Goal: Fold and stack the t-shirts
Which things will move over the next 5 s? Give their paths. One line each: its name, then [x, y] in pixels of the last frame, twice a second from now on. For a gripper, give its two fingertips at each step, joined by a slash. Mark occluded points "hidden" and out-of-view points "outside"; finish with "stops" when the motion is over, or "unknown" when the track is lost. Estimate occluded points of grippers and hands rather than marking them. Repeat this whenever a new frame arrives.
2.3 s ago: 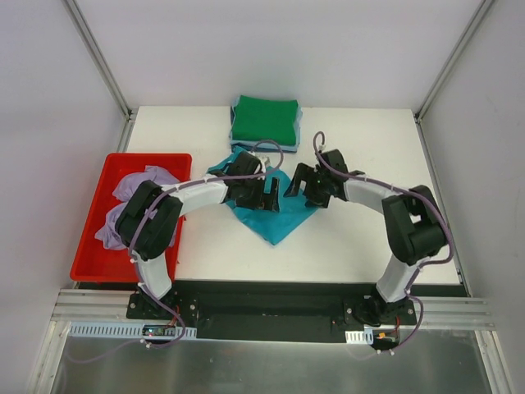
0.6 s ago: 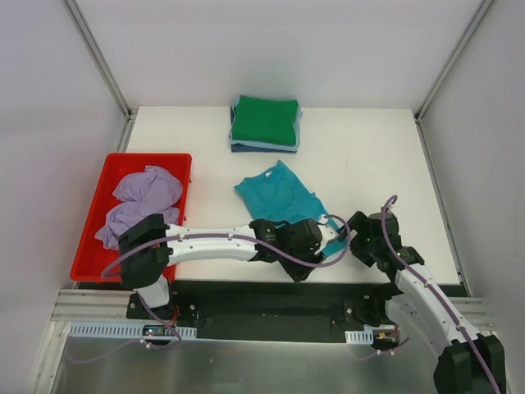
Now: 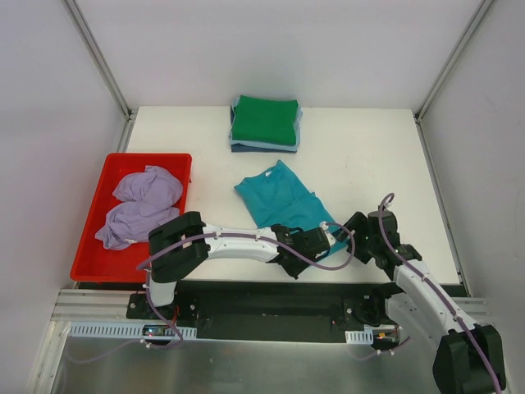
teal t-shirt: [291, 214] [291, 214] [293, 224] [287, 225] [270, 214] [257, 208] [270, 219] [281, 226] [277, 215] [274, 208] [272, 205]
robot's left gripper: [294, 270]/[295, 272] [295, 271]/[296, 272] [309, 272]/[309, 273] [289, 242]/[290, 243] [254, 231]/[255, 232] [220, 222]/[221, 221] [235, 227]/[236, 227] [253, 230]/[254, 230] [257, 230]/[258, 230] [246, 213]/[247, 213] [232, 209]/[233, 209]
robot's right gripper: [332, 235]/[348, 248] [345, 245]/[345, 245] [349, 231]/[349, 231] [328, 196]/[328, 196] [285, 175]/[285, 175] [249, 176]/[249, 176] [283, 206]/[283, 206] [311, 205]/[311, 205] [314, 191]/[314, 191] [303, 173]/[303, 173] [272, 164]/[272, 164]

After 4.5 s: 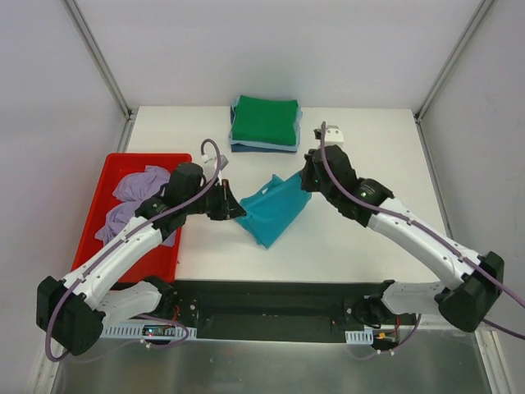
teal t-shirt: [274, 208] [272, 205] [271, 203] [271, 202] [278, 210] [284, 218] [287, 220] [286, 218] [284, 218] [280, 218] [279, 205]
robot's left gripper: [246, 213]/[247, 213] [232, 210]/[233, 209] [218, 205]/[239, 197] [236, 199]/[260, 193] [242, 204]/[265, 200] [261, 199]/[283, 197] [258, 201]/[279, 198] [254, 197]/[275, 196] [241, 213]/[264, 209] [257, 221]/[266, 219] [261, 211]/[262, 211]
robot's right gripper: [303, 173]/[303, 173] [272, 165]/[272, 165] [262, 161]/[286, 162] [271, 183]/[293, 188] [284, 231]/[307, 237] [299, 202]/[321, 210] [303, 190]/[322, 202] [304, 197]/[325, 204] [306, 220]/[328, 225] [301, 222]/[306, 223] [299, 215]/[299, 215]

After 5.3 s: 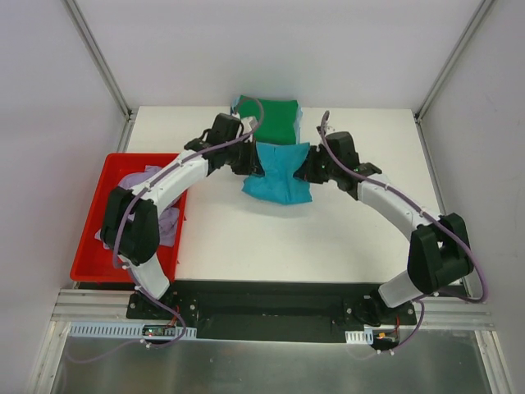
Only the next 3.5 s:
teal t-shirt: [278, 173] [270, 114] [267, 107] [266, 111] [265, 116] stops
robot's left gripper: [262, 173]/[264, 172] [253, 112]/[254, 112] [246, 107]/[248, 107] [245, 110]/[246, 111] [240, 116]/[246, 116] [227, 107]/[250, 108] [230, 106]/[254, 105] [232, 178]/[258, 178]
robot's right gripper: [296, 175]/[296, 175] [289, 115]/[289, 115] [286, 109]/[286, 109] [287, 114]/[287, 114] [285, 119]/[288, 120] [286, 110]/[305, 115] [277, 115]/[296, 119] [292, 178]/[316, 176]

